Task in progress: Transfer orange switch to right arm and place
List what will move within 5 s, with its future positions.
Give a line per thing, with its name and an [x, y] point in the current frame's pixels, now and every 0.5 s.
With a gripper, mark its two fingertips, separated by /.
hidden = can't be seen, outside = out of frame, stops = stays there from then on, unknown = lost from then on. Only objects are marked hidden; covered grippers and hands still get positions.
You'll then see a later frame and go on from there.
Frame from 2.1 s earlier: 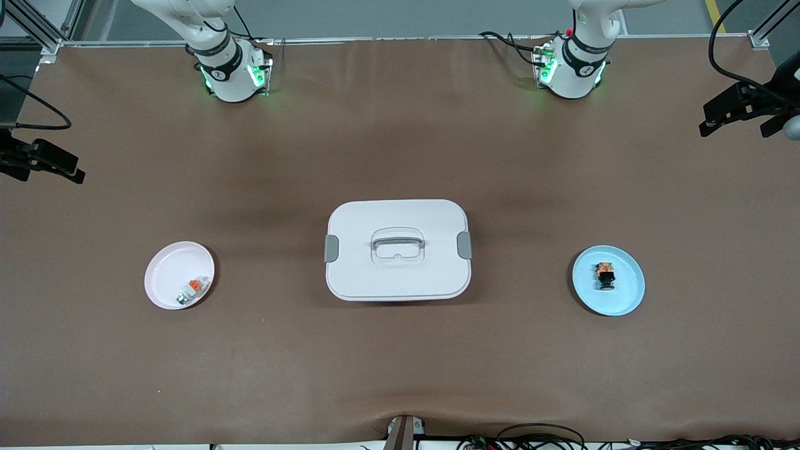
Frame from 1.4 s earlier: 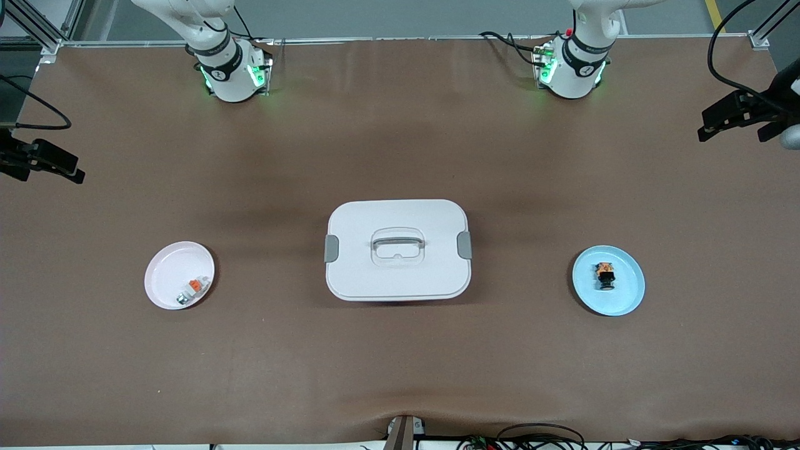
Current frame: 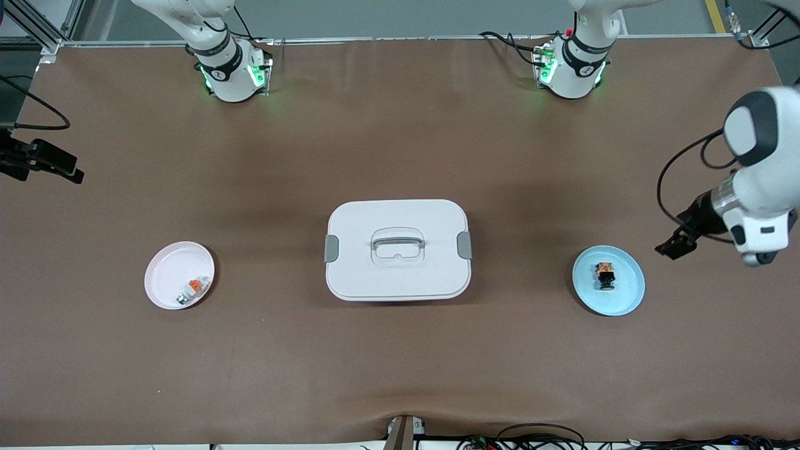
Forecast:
robot's left gripper: [660, 252]/[679, 222] [637, 284]/[637, 249] [626, 285]/[625, 251] [624, 296]/[620, 262] [613, 298]/[609, 265] stops

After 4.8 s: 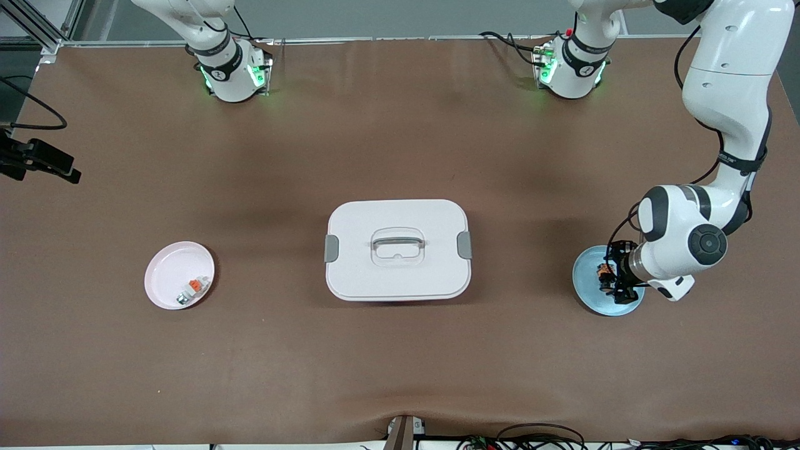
orange and black switch: [605, 276] [606, 276] [602, 275] [576, 277] [550, 279] [493, 275] [399, 251] [355, 220] [358, 196] [360, 187] [361, 188]
robot's left gripper: [611, 293]/[608, 261] [608, 292]/[606, 259] [611, 290]/[609, 265] [615, 298]/[613, 273] [572, 305]/[572, 275] [491, 298]/[493, 266] [391, 278]/[391, 246] [347, 234]/[350, 203] [355, 211]/[361, 179] stops
robot's right gripper: [26, 176]/[77, 179] [26, 176]/[77, 179] [25, 176]/[76, 179] [25, 175]/[76, 179] [25, 175]/[76, 179] [26, 175]/[76, 178] [27, 175]/[78, 178] [37, 179]/[85, 181] [115, 200]/[142, 195] [180, 218]/[199, 214] [255, 208]/[271, 203]

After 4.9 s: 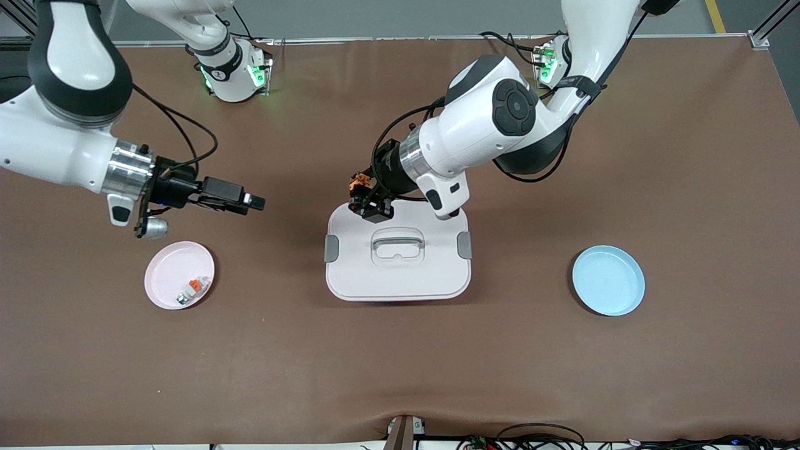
robot's right gripper: [248, 210]/[264, 206] [284, 200]/[303, 195] [315, 192]/[336, 187] [331, 191]/[354, 184] [343, 196]/[367, 191] [345, 197]/[370, 191] [351, 199]/[376, 193] [358, 200]/[375, 196] [365, 199]/[375, 196] stops

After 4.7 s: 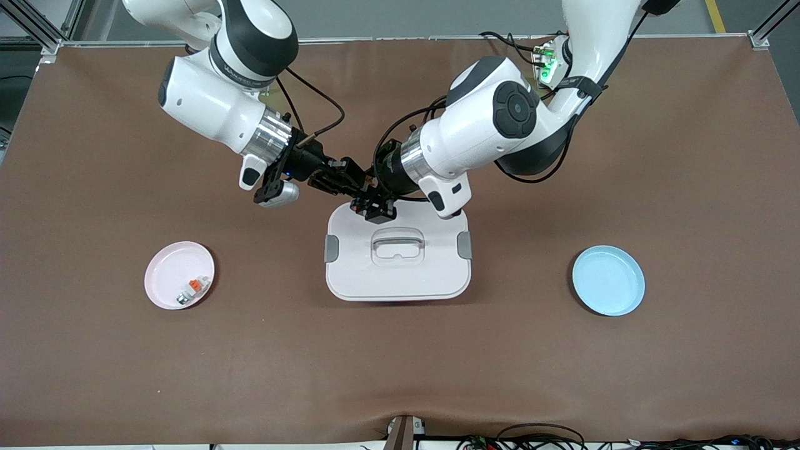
orange and black switch: [361, 188] [337, 195] [313, 203] [288, 210] [264, 218] [239, 225] [238, 226] [237, 226] [236, 225] [245, 229] [253, 237]
robot's left gripper: [359, 212]/[364, 178] [364, 219]/[369, 175] [394, 217]/[399, 173] [462, 228]/[475, 187] [553, 247]/[575, 209] [617, 237]/[653, 209] [658, 231]/[700, 208] [717, 212]/[766, 194] [734, 183]/[790, 173] [725, 162]/[780, 156] [728, 159]/[784, 156]
robot's right gripper: [365, 198]/[375, 196] [363, 200]/[373, 198] [315, 210]/[327, 208] [241, 220]/[255, 216] [241, 220]/[255, 216] [234, 222]/[248, 216] [231, 223]/[245, 217] [229, 223]/[243, 216] [229, 223]/[243, 216] [230, 225]/[244, 217] [254, 234]/[267, 226]

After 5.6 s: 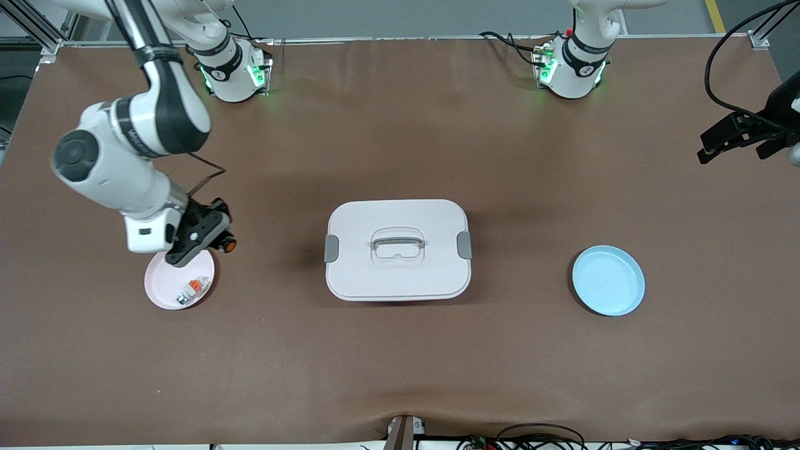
orange and black switch: [226, 243] [171, 250] [149, 269] [153, 270] [164, 271] [171, 273] stops
robot's right gripper: [218, 246]/[229, 235] [163, 257]/[172, 244] [141, 277]/[147, 264] [145, 277]/[152, 265] [159, 279]/[165, 267] [165, 280]/[172, 269] [169, 280]/[175, 268] [172, 281]/[178, 269] [170, 285]/[184, 262] [168, 287]/[185, 258] [167, 286]/[183, 256]

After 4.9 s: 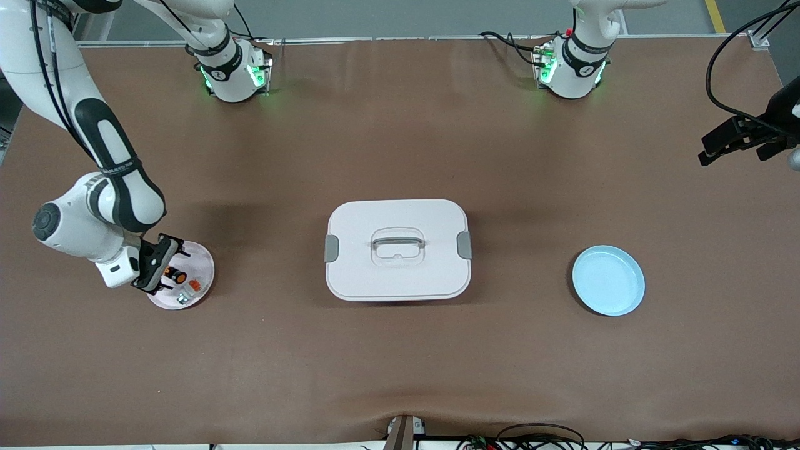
robot's left gripper: [703, 162]/[757, 156] [704, 162]/[758, 156] [704, 162]/[758, 156] [704, 162]/[758, 156] [704, 161]/[758, 156] [692, 156]/[746, 152] [684, 144]/[742, 141] [684, 139]/[741, 137] [682, 133]/[740, 130] [681, 123]/[738, 121] [681, 123]/[738, 121]
robot's right gripper: [168, 286]/[185, 256] [157, 287]/[177, 256] [141, 272]/[175, 255] [123, 241]/[163, 241] [76, 215]/[121, 216] [60, 204]/[107, 206] [43, 187]/[93, 189] [60, 181]/[108, 181] [68, 180]/[117, 177] [61, 168]/[112, 165] [56, 168]/[108, 166]

